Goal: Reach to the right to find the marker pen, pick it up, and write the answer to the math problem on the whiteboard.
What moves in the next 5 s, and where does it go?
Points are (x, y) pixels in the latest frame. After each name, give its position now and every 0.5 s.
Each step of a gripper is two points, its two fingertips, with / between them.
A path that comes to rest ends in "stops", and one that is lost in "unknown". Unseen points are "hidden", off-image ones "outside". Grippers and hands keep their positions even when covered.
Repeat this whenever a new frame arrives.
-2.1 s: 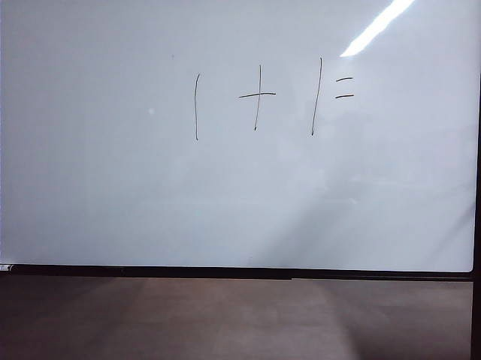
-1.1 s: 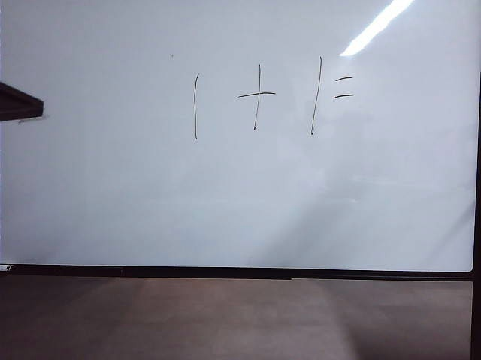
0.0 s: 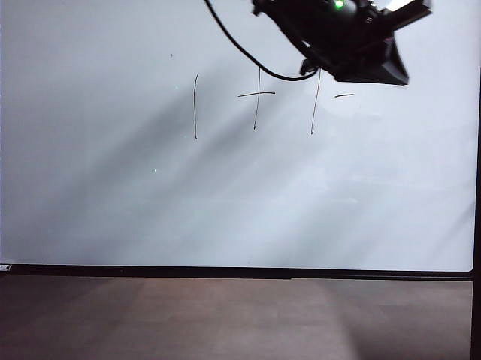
robot's left gripper: (409, 79)/(409, 79) (430, 82)/(430, 82) stops

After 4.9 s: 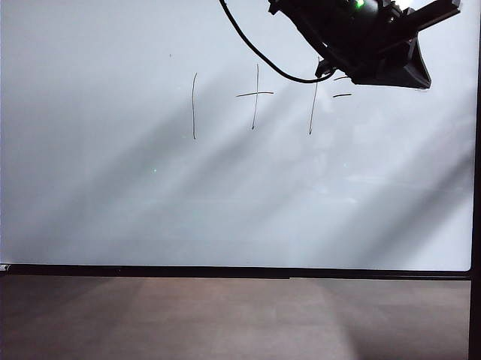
whiteboard marker pen: hidden hidden (422, 44) hidden hidden (440, 45) (442, 54) (447, 86) (439, 56) (441, 48) (443, 43)
robot's right gripper: outside outside (431, 40)/(437, 43) (415, 38)/(420, 41) (407, 50)/(412, 52) (432, 45)/(438, 47) (450, 52)/(456, 54) (454, 84)/(461, 86) (448, 55)/(454, 57) (451, 45)/(457, 47) (452, 41)/(458, 43)

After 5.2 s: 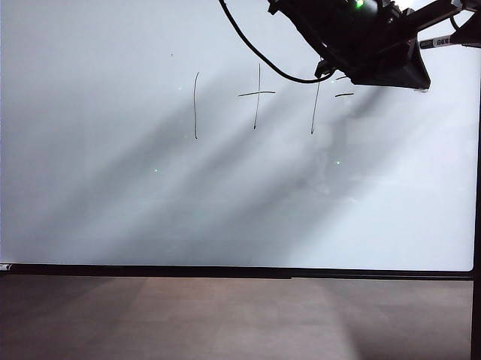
whiteboard marker pen: (443, 41) (442, 49) (441, 51) (439, 57) (439, 71) hidden hidden hidden hidden (432, 81) (414, 88)
robot's right gripper: (453, 40)/(459, 42) (451, 48)/(457, 50) (450, 48)/(456, 50) (448, 55)/(454, 57) (447, 67)/(453, 69) (447, 85)/(453, 87) (411, 67)/(416, 69) (408, 75)/(414, 78) (418, 78)/(423, 80) (453, 77)/(458, 79) (420, 74)/(425, 76)

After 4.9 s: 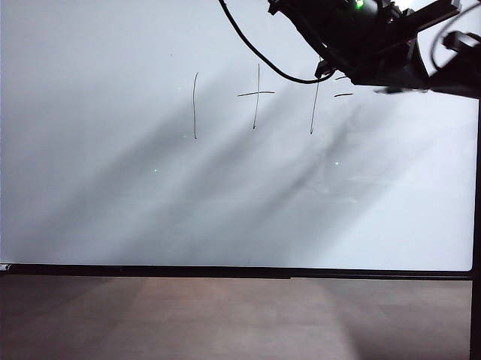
whiteboard marker pen: (414, 88) hidden (399, 84) (397, 85) (394, 99) (399, 109) (435, 115) (457, 94) (478, 80) hidden hidden
robot's right gripper: (426, 86)/(432, 88) (413, 73)/(418, 75) (410, 80)/(415, 82) (408, 81)/(413, 83) (401, 112)/(406, 114) (406, 113)/(411, 115) (452, 118)/(457, 120) (467, 96)/(472, 98) outside outside outside

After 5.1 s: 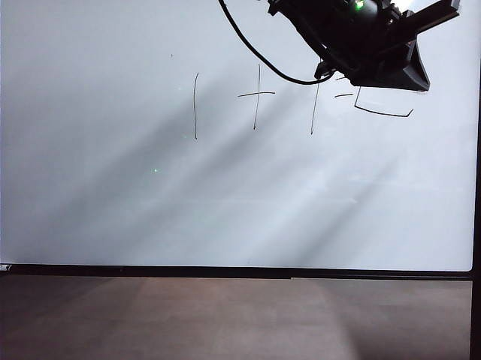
robot's left gripper: (428, 85)/(428, 85) (428, 84)/(428, 84) outside outside outside outside outside outside outside stops

